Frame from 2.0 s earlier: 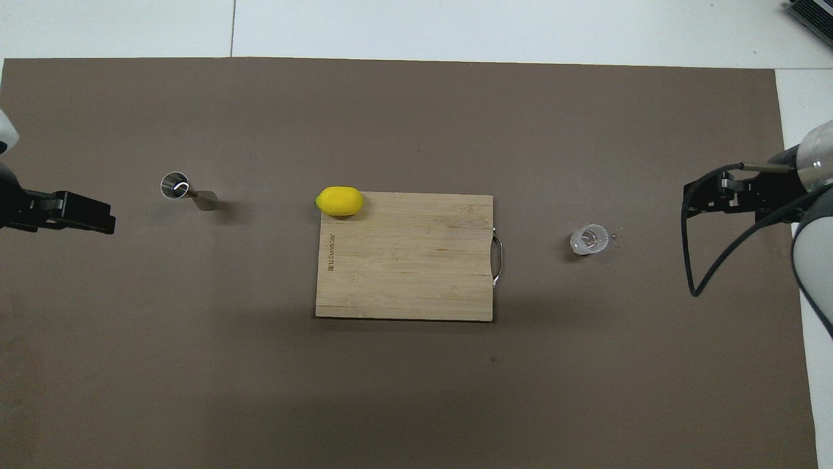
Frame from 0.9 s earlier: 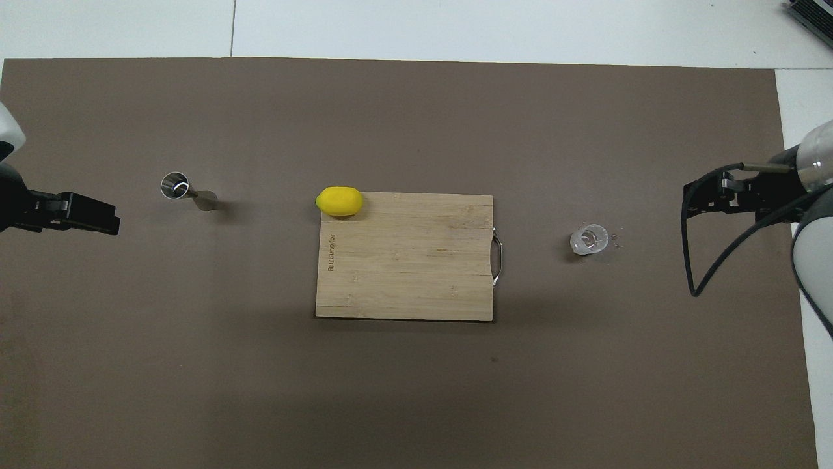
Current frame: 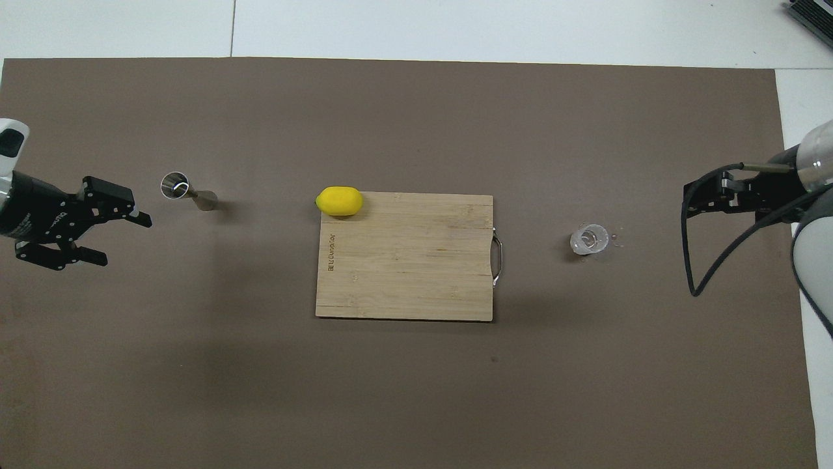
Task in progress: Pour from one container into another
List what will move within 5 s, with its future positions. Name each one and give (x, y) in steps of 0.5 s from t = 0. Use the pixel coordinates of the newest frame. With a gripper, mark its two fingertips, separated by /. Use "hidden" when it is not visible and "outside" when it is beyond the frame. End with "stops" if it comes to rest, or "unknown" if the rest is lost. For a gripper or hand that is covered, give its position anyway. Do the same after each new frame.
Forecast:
steel jigger: (187, 191) (187, 191) (187, 191) (187, 191) (187, 191) (188, 191) (189, 190) (213, 182) (277, 178) (357, 184) (422, 198)
robot's left gripper: (145, 221)/(104, 257) (135, 194)/(138, 248) (135, 180)/(160, 224) (147, 179)/(176, 212) (156, 174)/(187, 206) (164, 173)/(191, 200) (171, 176)/(188, 193) (191, 169)/(206, 187) (265, 159)/(277, 181) (348, 164)/(361, 187) (418, 185)/(434, 208)

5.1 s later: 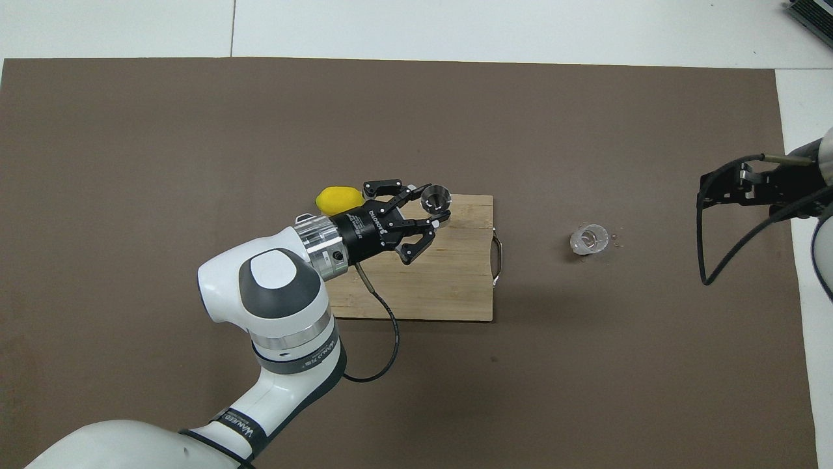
steel jigger: (436, 202) (455, 209) (458, 212) stops
small clear cup: (588, 240) (588, 240) (588, 240) (588, 240) (588, 240) (588, 240) (588, 240) (587, 237) (571, 226) (543, 215) (515, 209)
robot's left gripper: (431, 185)/(446, 208) (458, 194)/(473, 216) (453, 195)/(467, 217) (450, 198)/(464, 219) (436, 191)/(463, 231) (436, 182)/(465, 225) (390, 135)/(426, 182) (313, 83)/(344, 141) (256, 74)/(266, 136) (219, 143)/(185, 188) (168, 184)/(108, 199)
robot's right gripper: (774, 212)/(705, 200) (742, 230)/(683, 197) (685, 242)/(651, 192) (640, 240)/(625, 191) (631, 251)/(620, 205) (609, 259)/(601, 215) (595, 262)/(586, 219) (585, 255)/(579, 227) (574, 237)/(570, 211) (536, 232)/(531, 207) (519, 225)/(515, 199)

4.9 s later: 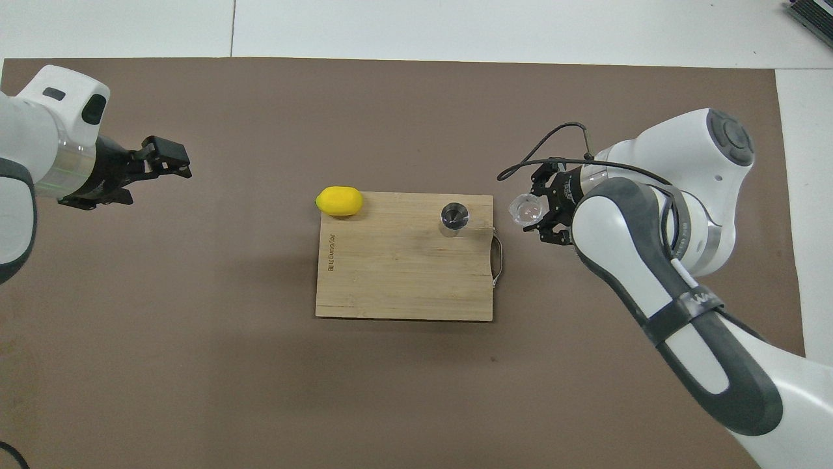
small clear cup: (526, 210) (488, 206) (482, 208) (480, 208) (479, 208) hidden hidden hidden hidden hidden hidden
robot's left gripper: (184, 170)/(130, 195) (140, 215)/(74, 216) (87, 218)/(12, 220) (94, 225)/(21, 226) (98, 224)/(24, 225) (85, 230)/(9, 232) stops
robot's right gripper: (528, 226)/(524, 201) (495, 222)/(492, 195) (497, 222)/(490, 195) (497, 212)/(489, 185) (499, 210)/(488, 183) (498, 209)/(485, 183) (497, 211)/(483, 186) stops

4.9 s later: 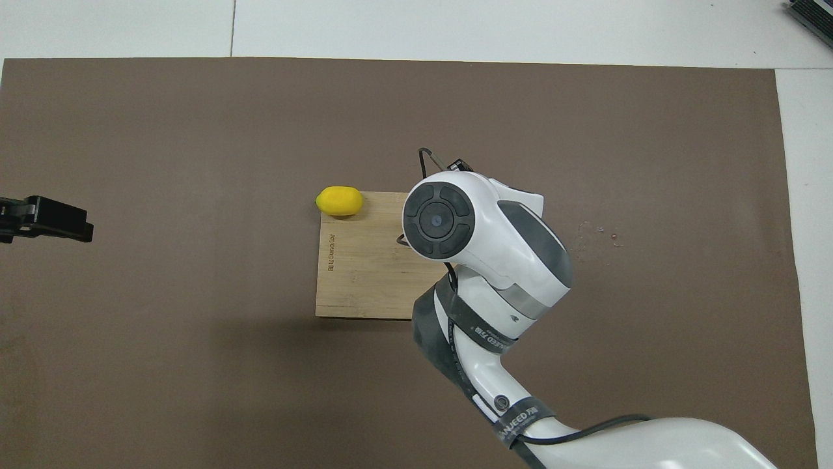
small clear cup: hidden hidden (480, 205) (510, 200) (553, 219) (596, 239) (608, 245) stops
robot's right gripper: (495, 210)/(479, 186) (490, 213)/(478, 188) (497, 214)/(489, 187) (515, 218)/(512, 192) (558, 237)/(554, 212) (592, 252)/(588, 227) (604, 259)/(600, 235) (621, 266)/(617, 222) (667, 262)/(655, 215) (654, 252)/(614, 217) (711, 208)/(650, 192)

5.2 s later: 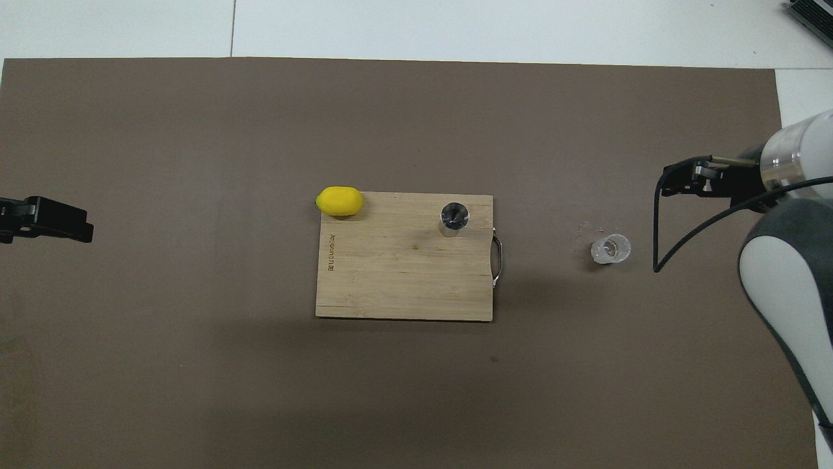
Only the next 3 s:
robot's right gripper: (736, 199)/(671, 187) (765, 205)/(694, 197) (769, 217)/(696, 213) (766, 218)/(693, 215) (766, 219)/(693, 216) (759, 220)/(688, 217) (757, 220)/(686, 218)

